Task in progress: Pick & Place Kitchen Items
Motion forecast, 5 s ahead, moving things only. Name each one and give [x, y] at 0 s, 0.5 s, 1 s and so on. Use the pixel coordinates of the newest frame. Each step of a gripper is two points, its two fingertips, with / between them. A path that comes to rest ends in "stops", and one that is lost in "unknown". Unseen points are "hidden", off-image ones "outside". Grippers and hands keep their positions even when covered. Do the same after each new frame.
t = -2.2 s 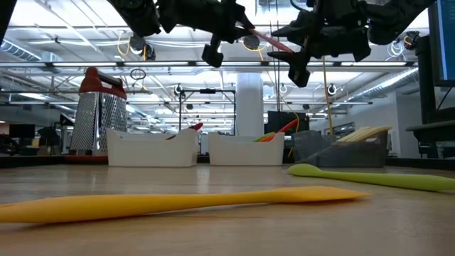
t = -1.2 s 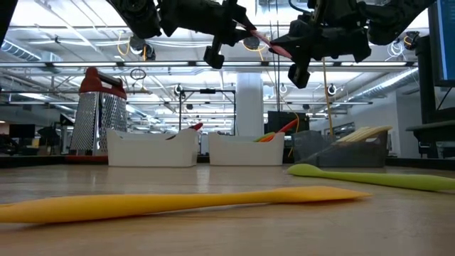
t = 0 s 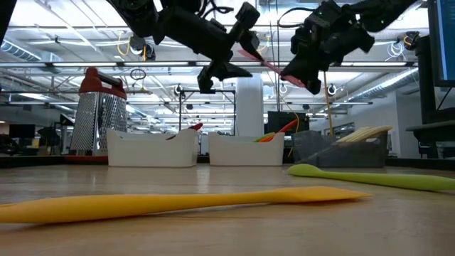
pink spatula: [272, 68] [275, 80] [262, 88] [260, 112] [252, 131] [246, 132] [245, 134] [247, 139] stops
robot's left gripper: [253, 74]/[263, 59] [260, 84]/[270, 69] [241, 55]/[251, 39] [216, 33]/[225, 18] [206, 44]/[215, 33] [203, 48]/[213, 38] [203, 50]/[212, 40] stops
robot's right gripper: [279, 74]/[279, 76] [291, 91]/[291, 90] [281, 91]/[281, 90] [277, 105]/[276, 104] [268, 119]/[267, 118] [260, 124]/[257, 122] [259, 125]/[255, 120] [264, 121]/[258, 113] [266, 110]/[260, 102] [275, 82]/[272, 74] [272, 74]/[271, 68]

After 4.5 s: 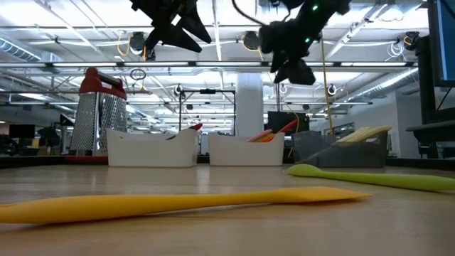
yellow spatula: [179, 202] [179, 202] [179, 202] [179, 202] [179, 202] [179, 202] [179, 202] [173, 201] [172, 195] [180, 184] [183, 179]
robot's left gripper: [203, 51]/[212, 42] [203, 51]/[212, 43] [206, 40]/[213, 28] [198, 9]/outside [190, 0]/outside [207, 42]/[209, 10] [255, 83]/[272, 53] [229, 176]/[256, 168] [220, 189]/[240, 191] [191, 191]/[208, 201] [187, 181]/[204, 190]
robot's right gripper: [275, 82]/[272, 74] [272, 74]/[271, 68] [280, 71]/[280, 70] [285, 49]/[285, 53] outside outside outside stops

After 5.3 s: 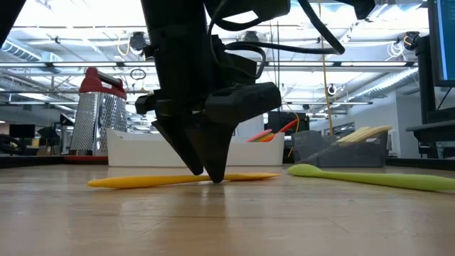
robot's left gripper: [185, 184]/[202, 194] [197, 189]/[198, 190] [196, 192]/[196, 192] [196, 190]/[196, 190] [191, 183]/[201, 187] [192, 133]/[215, 133] [139, 130]/[158, 130] [134, 143]/[154, 146] [211, 145]/[241, 146] [232, 151]/[261, 150] [222, 194]/[251, 204]

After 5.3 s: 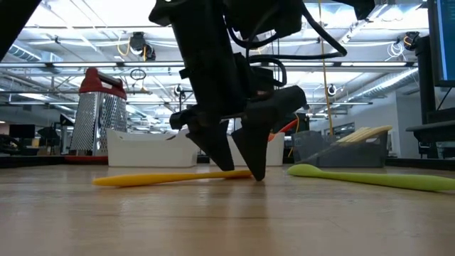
yellow spatula: [179, 178] [183, 172] [214, 120] [244, 67] [271, 20] [277, 6] [274, 8] [273, 21] [277, 46] [282, 70] [295, 85]
robot's left gripper: [223, 198]/[249, 207] [231, 205]/[233, 205] [239, 158]/[240, 158] [256, 66]/[257, 66] [283, 24]/[284, 23] [283, 3]/[283, 2] [281, 2]/[281, 1] [277, 7]/[277, 6] [272, 20]/[275, 14] [243, 67]/[254, 64] [227, 90]/[236, 90]
robot's right gripper: outside outside outside outside [317, 1]/[318, 12] [289, 8]/[291, 23] [274, 7]/[275, 29] [264, 20]/[264, 30] [266, 37]/[266, 38] [278, 76]/[279, 77] [296, 91]/[297, 92]

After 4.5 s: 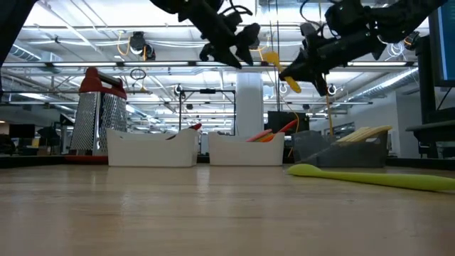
yellow spatula: [282, 70] [295, 85] [284, 97] [266, 98] [253, 100] [250, 111] [248, 119] [243, 121] [241, 127] [238, 133] [238, 131]
robot's left gripper: [243, 67]/[254, 64] [227, 90]/[236, 90] [219, 91]/[227, 90] [213, 42]/[221, 38] [223, 38]/[230, 31] [196, 43]/[201, 32] [174, 53]/[179, 42] [173, 56]/[178, 44] [174, 52]/[178, 39] stops
robot's right gripper: [278, 76]/[279, 77] [296, 91]/[297, 92] [291, 104]/[292, 104] [279, 105]/[279, 105] [265, 105]/[265, 104] [262, 107]/[262, 106] [266, 113]/[265, 112] [258, 116]/[257, 115] [251, 122]/[249, 120] [251, 122]/[247, 118] [253, 115]/[246, 106]

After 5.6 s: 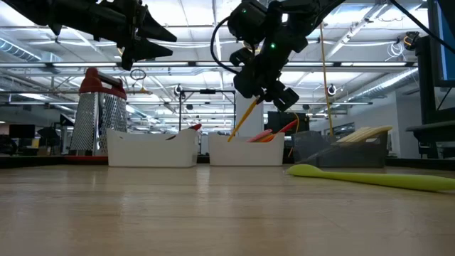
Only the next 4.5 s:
robot's left gripper: [174, 52]/[178, 40] [174, 52]/[178, 39] [174, 52]/[178, 40] [174, 52]/[178, 40] [174, 52]/[178, 39] [174, 53]/[178, 41] [173, 55]/[177, 43] [172, 61]/[174, 51] [168, 70]/[169, 62] [168, 71]/[169, 62]
robot's right gripper: [258, 103]/[250, 95] [273, 101]/[264, 94] [280, 77]/[273, 69] [271, 64]/[269, 59] [293, 52]/[289, 60] [312, 49]/[310, 60] [303, 102]/[308, 106] [333, 140]/[343, 140] [326, 148]/[338, 148] [359, 204]/[373, 203]

